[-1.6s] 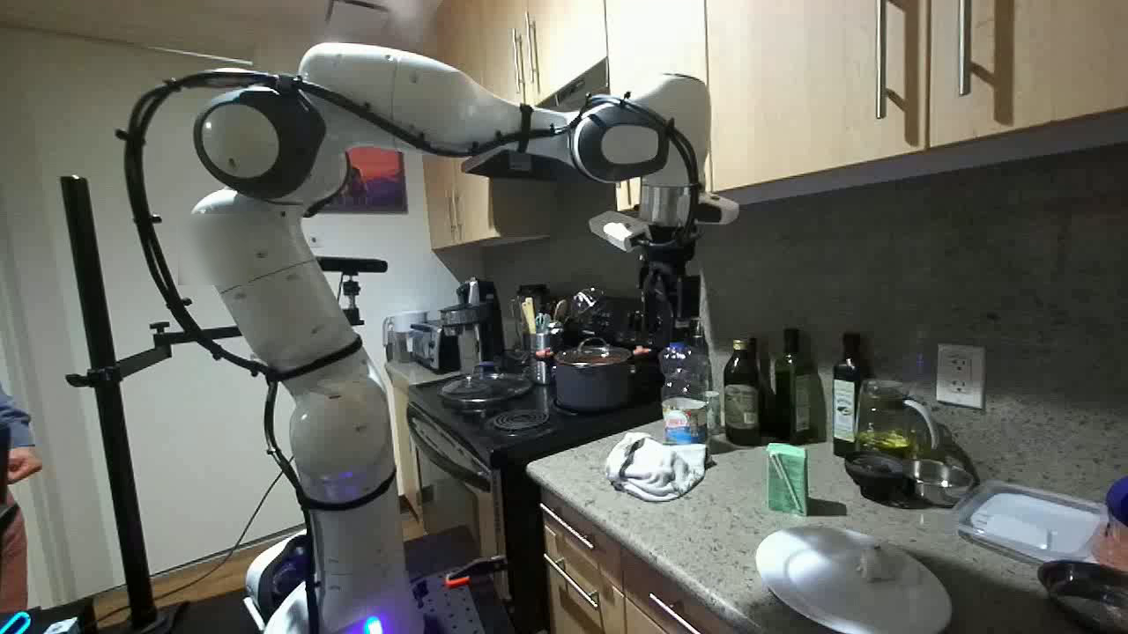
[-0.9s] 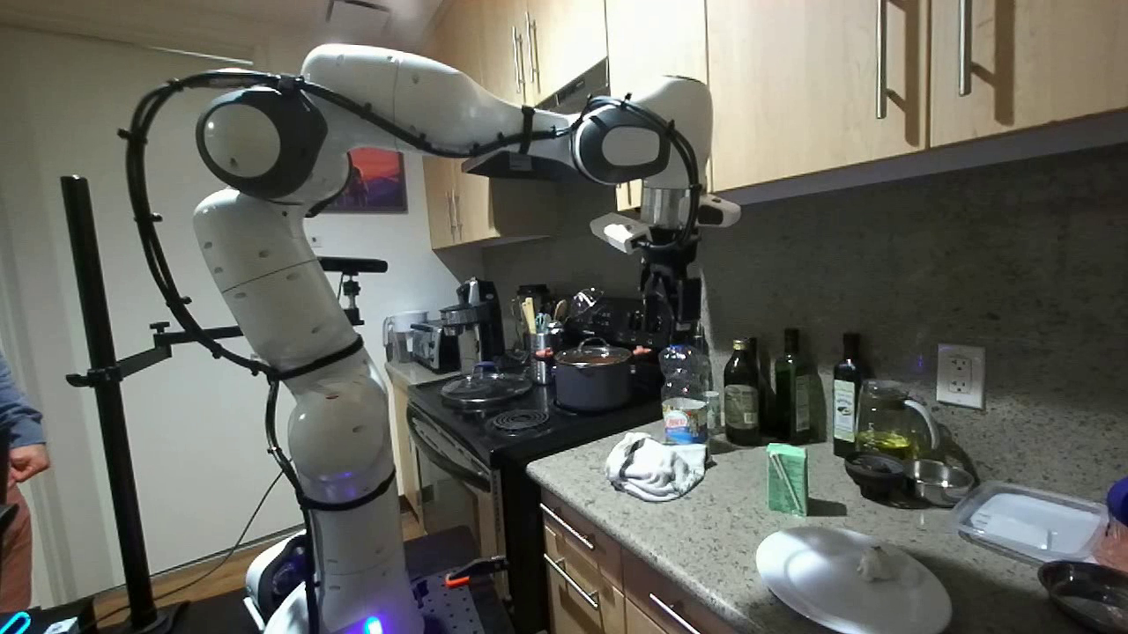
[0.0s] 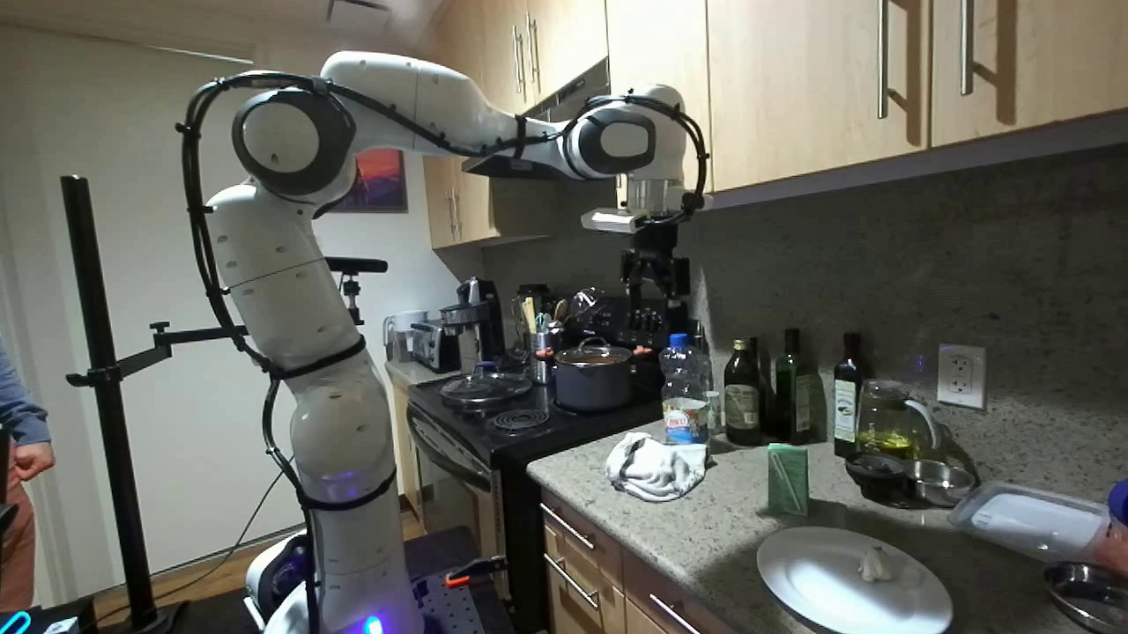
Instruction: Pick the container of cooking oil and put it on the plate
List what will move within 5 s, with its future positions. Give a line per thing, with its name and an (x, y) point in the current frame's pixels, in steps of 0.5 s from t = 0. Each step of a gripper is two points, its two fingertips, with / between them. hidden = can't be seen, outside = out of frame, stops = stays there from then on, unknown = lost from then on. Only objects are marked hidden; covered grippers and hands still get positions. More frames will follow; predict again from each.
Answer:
gripper: (671, 320)/(637, 309) (669, 304)/(631, 296) (664, 308)/(626, 299) (656, 322)/(615, 314) (653, 326)/(612, 320) (655, 326)/(613, 320) (652, 311)/(612, 313) (655, 303)/(620, 308) (661, 311)/(626, 318) (667, 323)/(632, 332) (668, 316)/(634, 329)

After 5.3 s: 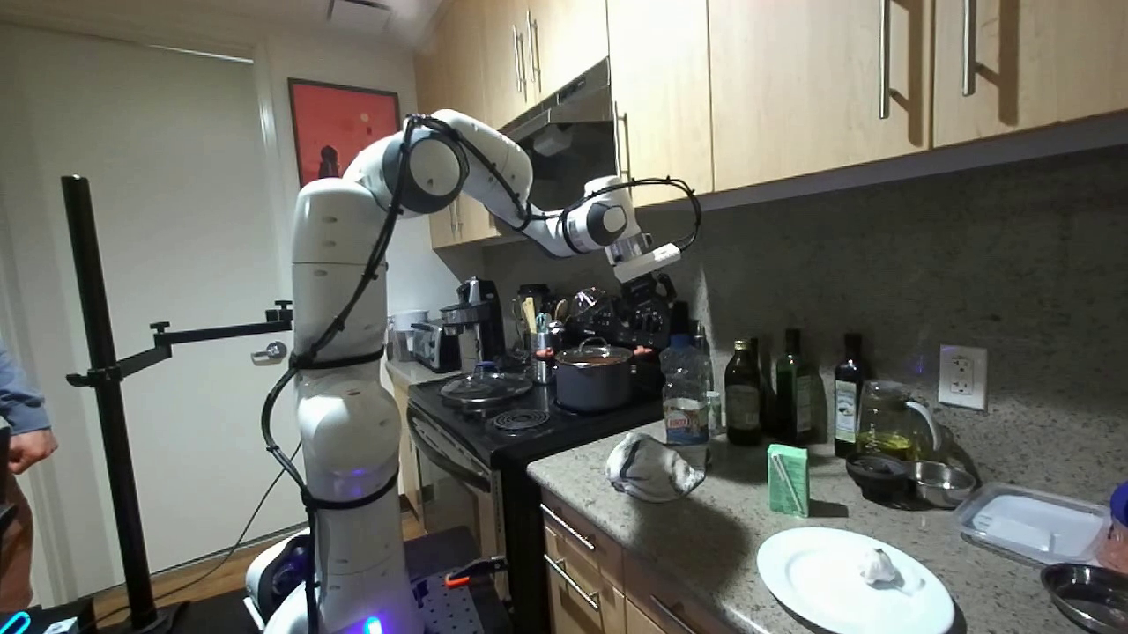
gripper: (668, 317)/(635, 332) (672, 321)/(641, 338) (677, 319)/(647, 335) (679, 329)/(650, 345) (684, 332)/(655, 348) (684, 340)/(665, 351) (681, 340)/(666, 348) (681, 340)/(666, 348) (680, 342)/(664, 349) (684, 334)/(667, 341) (687, 314)/(670, 322)

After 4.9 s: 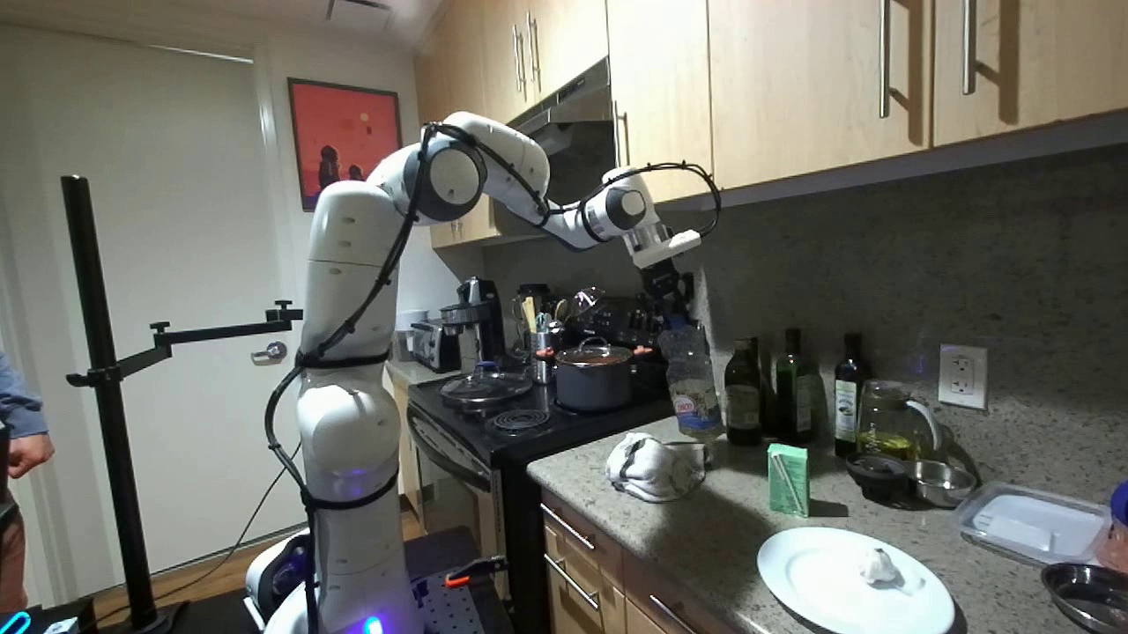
clear cooking oil bottle with blue cap: (691, 379) (698, 370) (704, 368) (711, 365) (716, 362) (723, 362) (744, 365) (765, 368) (754, 389) (737, 424) (721, 457)
gripper: (687, 320)/(669, 327) (691, 305)/(673, 314) (701, 303)/(682, 312) (702, 296)/(682, 305) (703, 286)/(683, 296) (704, 290)/(684, 299) (731, 283)/(709, 293) (756, 283)/(732, 293) (753, 293)/(726, 302) (742, 332)/(715, 338) (728, 377)/(702, 378)

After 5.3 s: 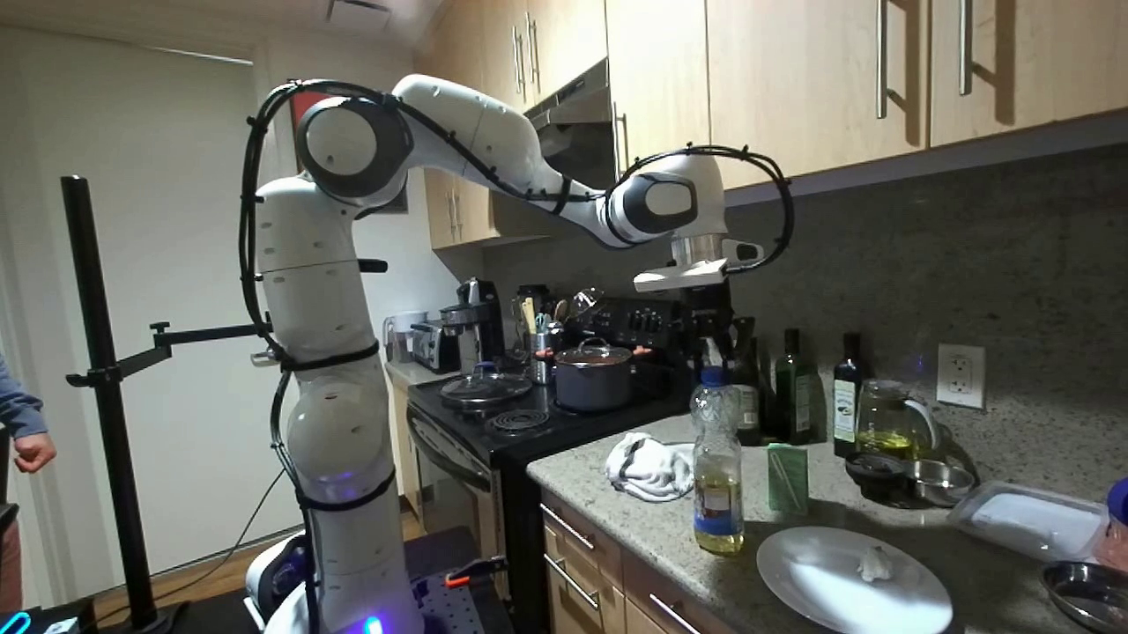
clear cooking oil bottle with blue cap: (716, 463) (731, 459) (747, 446) (752, 447) (767, 456) (791, 465) (803, 476) (806, 486) (810, 492) (817, 495) (824, 499)
gripper: (730, 383)/(704, 382) (743, 373)/(717, 373) (758, 360)/(732, 360) (761, 355)/(735, 356) (776, 371)/(749, 371) (800, 370)/(773, 369) (818, 383)/(790, 381) (817, 392)/(789, 389) (822, 395)/(795, 392) (825, 396)/(797, 393) (835, 389)/(791, 385)

